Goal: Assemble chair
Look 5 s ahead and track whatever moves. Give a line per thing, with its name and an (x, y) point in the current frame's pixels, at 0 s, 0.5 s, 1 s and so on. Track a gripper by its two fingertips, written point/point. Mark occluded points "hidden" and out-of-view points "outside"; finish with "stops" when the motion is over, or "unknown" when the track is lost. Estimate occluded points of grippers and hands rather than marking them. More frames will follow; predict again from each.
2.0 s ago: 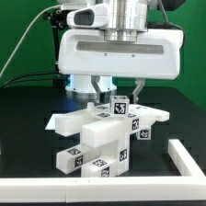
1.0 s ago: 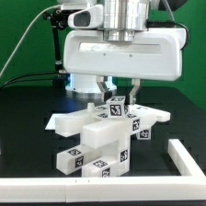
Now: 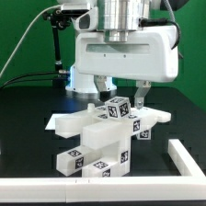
white cube nut with markers: (117, 108) (117, 108) (117, 108) (117, 108) (117, 108) (122, 108) (123, 107) (119, 108) (115, 110) stops
white chair assembly: (110, 136) (110, 136) (110, 136) (110, 136) (110, 136) (111, 136) (111, 136) (109, 137) (107, 137) stops
gripper: (107, 102)/(134, 107) (97, 100)/(134, 102) (94, 100)/(132, 100) (102, 100)/(138, 98) (109, 107)/(140, 103) (113, 107)/(134, 105) (116, 106)/(132, 106) (111, 106)/(127, 108) (111, 107)/(123, 109) (106, 106)/(128, 110) (99, 109)/(137, 110)

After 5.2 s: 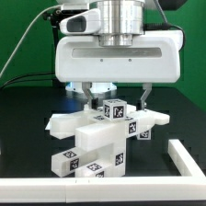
white cube nut with markers: (115, 110) (115, 110) (114, 111) (112, 111) (110, 112) (107, 112) (106, 112) (104, 112) (100, 112) (90, 112) (83, 113)
white chair assembly: (106, 137) (106, 137) (106, 138) (105, 138) (102, 138) (100, 138) (100, 138) (100, 138) (98, 139) (93, 139) (90, 139)
gripper: (98, 109)/(137, 110) (100, 109)/(131, 109) (108, 109)/(124, 110) (109, 108)/(121, 111) (104, 110)/(110, 112) (101, 108)/(119, 112) (93, 110)/(128, 112) (84, 111)/(122, 112) (95, 111)/(111, 112) (78, 110)/(93, 112) (72, 111)/(85, 113)

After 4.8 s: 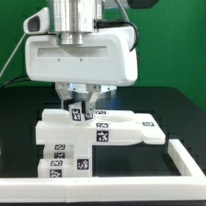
white cube nut with markers: (82, 113) (84, 113) (87, 115) (87, 115) (87, 115) (88, 115) (87, 115) (84, 115) stops
gripper: (71, 111)/(85, 113) (76, 111)/(84, 113) (78, 111)/(83, 114) (75, 110)/(102, 115) (70, 113)/(108, 116) (75, 116)/(105, 117) (81, 116)/(96, 118) (78, 116)/(88, 119) (80, 116)/(85, 119) (72, 116)/(103, 121) (65, 116)/(101, 118)

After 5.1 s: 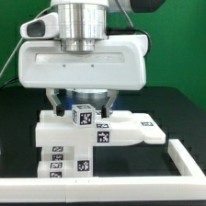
white cube nut with markers: (83, 116) (83, 116) (79, 116) (78, 116) (75, 117) (75, 118) (75, 118) (75, 118) (74, 119) (71, 119) (67, 119)
white chair assembly: (89, 140) (89, 140) (88, 140) (86, 141) (84, 142) (84, 142) (84, 142) (84, 142) (83, 142) (81, 142) (78, 143)
gripper: (63, 116)/(102, 118) (69, 117)/(93, 117) (73, 117)/(88, 119) (73, 117)/(82, 120) (73, 117)/(76, 121) (70, 115)/(87, 121) (61, 116)/(97, 120) (56, 121)/(97, 121) (68, 121)/(85, 122) (66, 122)/(79, 125) (65, 122)/(72, 125)

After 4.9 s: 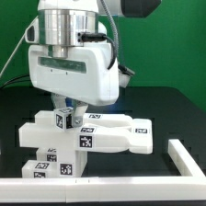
white cube nut with markers: (67, 119) (69, 119) (70, 119) (70, 119) (70, 119) (69, 119) (67, 119) (65, 120) (64, 120) stops
white chair assembly: (78, 143) (78, 143) (80, 143) (80, 143) (80, 143) (79, 143) (78, 143) (76, 143) (76, 144) (79, 145) (82, 146)
gripper: (64, 122)/(73, 125) (69, 121)/(70, 125) (74, 122)/(71, 126) (72, 120)/(88, 128) (65, 121)/(93, 127) (51, 124)/(88, 127) (62, 125)/(77, 127) (64, 125)/(74, 129) (68, 126)/(68, 131) (71, 126)/(66, 130) (69, 128)/(58, 132)

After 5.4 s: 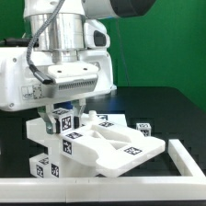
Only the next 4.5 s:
white cube nut with markers: (62, 121) (65, 120) (65, 120) (65, 120) (65, 120) (65, 120) (65, 120) (58, 121) (70, 122) (71, 123)
white chair assembly: (84, 147) (89, 147) (89, 147) (89, 147) (89, 147) (89, 147) (89, 147) (81, 147) (69, 147) (69, 148)
gripper: (71, 129)/(58, 133) (79, 127)/(54, 134) (75, 117)/(57, 126) (66, 116)/(74, 123) (54, 116)/(88, 120) (47, 118)/(87, 119) (41, 123)/(80, 117) (39, 122)/(66, 118) (52, 121)/(54, 120) (51, 120)/(53, 120)

